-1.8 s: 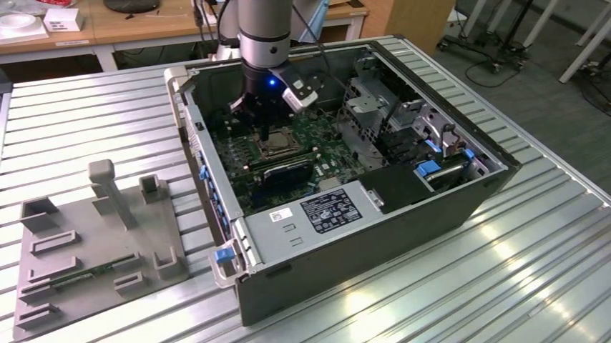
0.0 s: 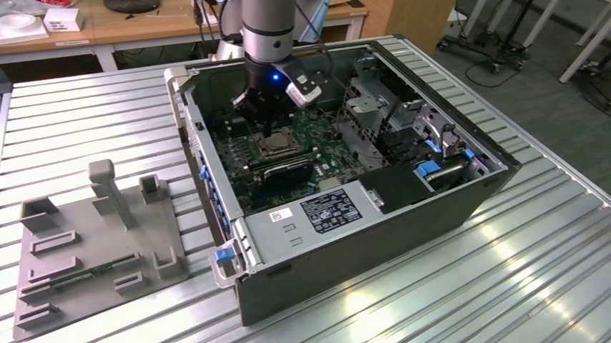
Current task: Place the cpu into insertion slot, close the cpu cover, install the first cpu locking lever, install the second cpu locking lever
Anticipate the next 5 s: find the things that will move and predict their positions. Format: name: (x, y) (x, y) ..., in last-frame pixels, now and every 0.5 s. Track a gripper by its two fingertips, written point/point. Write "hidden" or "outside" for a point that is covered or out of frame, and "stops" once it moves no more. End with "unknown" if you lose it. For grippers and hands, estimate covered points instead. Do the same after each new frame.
gripper: (268, 135)/(268, 135) (272, 134)/(272, 134) (276, 133)/(276, 133) (279, 133)/(278, 133) (279, 132)/(279, 133) (280, 132)/(280, 132) stops

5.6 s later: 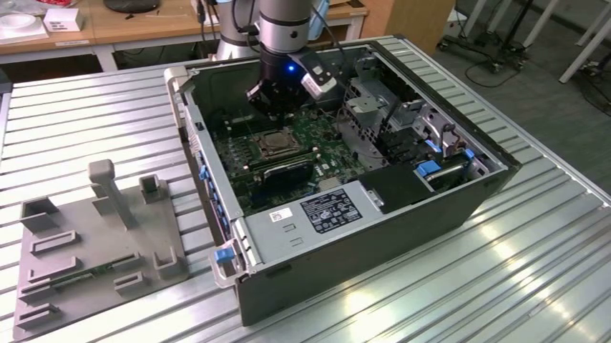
gripper: (280, 128)/(280, 128) (278, 129)/(278, 129) (275, 130)/(274, 130) (270, 131)/(270, 131) (267, 132)/(267, 132) (264, 132)/(264, 132) (264, 131)/(264, 131) (264, 128)/(264, 129) (264, 127)/(264, 127) (260, 128)/(260, 128) (254, 130)/(254, 130)

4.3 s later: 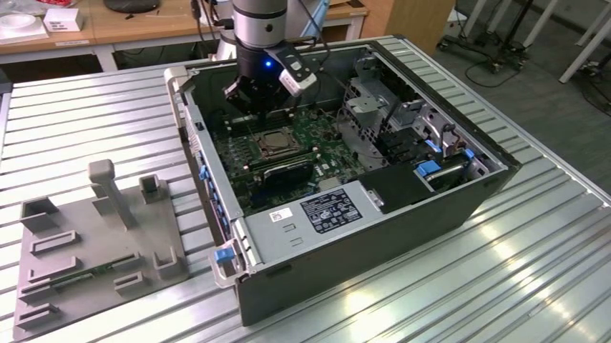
gripper: (262, 128)/(262, 128) (257, 129)/(256, 129) (251, 131)/(250, 131) (250, 131)/(249, 131) (250, 131)/(249, 131) (249, 130)/(249, 130) (245, 131)/(245, 131) (245, 130)/(244, 130) (243, 128)/(243, 128) (241, 126)/(241, 126) (239, 124)/(238, 124)

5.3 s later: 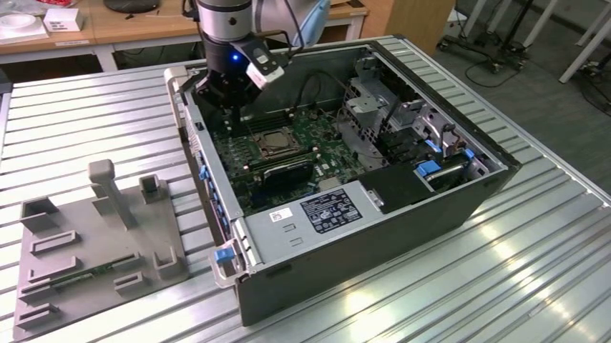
thin metal cpu locking lever: (249, 127) (249, 127) (249, 127) (250, 126) (251, 126) (254, 125) (258, 125) (263, 124) stops
gripper: (238, 123)/(238, 123) (237, 122)/(237, 122) (237, 121)/(237, 122) (238, 121)/(238, 121) (242, 121)/(241, 121) (246, 120)/(246, 120) (252, 118)/(252, 118) (257, 117)/(256, 117) (257, 117)/(256, 117) (259, 117)/(258, 117) (263, 116)/(262, 116)

